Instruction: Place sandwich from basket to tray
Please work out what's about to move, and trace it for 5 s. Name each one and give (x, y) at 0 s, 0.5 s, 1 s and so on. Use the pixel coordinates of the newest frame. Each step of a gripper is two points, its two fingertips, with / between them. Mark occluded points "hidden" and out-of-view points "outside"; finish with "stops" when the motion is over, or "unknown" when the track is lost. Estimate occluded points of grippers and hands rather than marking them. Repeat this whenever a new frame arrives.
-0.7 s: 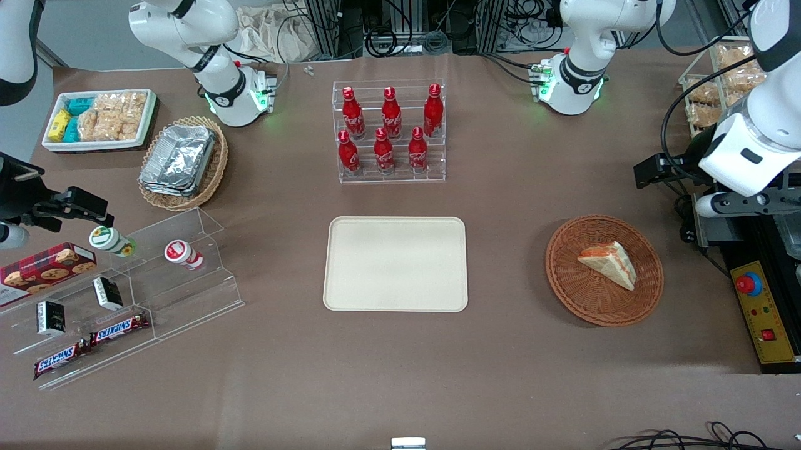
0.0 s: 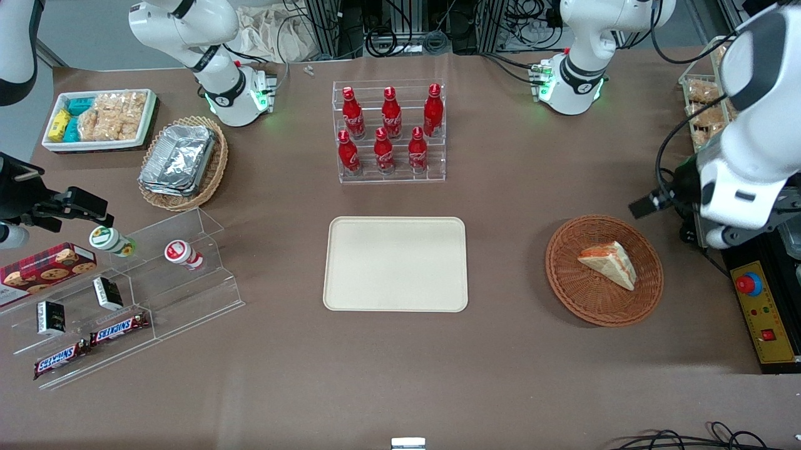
triangular sandwich: (609, 264) (609, 264) (609, 264) (612, 261) (573, 254) (491, 256) (455, 265) (451, 268) stops
right gripper: (691, 235)/(688, 212) (657, 250)/(660, 230) (624, 264)/(632, 247) (608, 268)/(618, 253) (575, 259)/(573, 250) (499, 261)/(483, 260) (472, 270)/(455, 269) (491, 275)/(468, 273) (509, 279)/(482, 276) (614, 237)/(598, 224) (718, 196)/(713, 172)

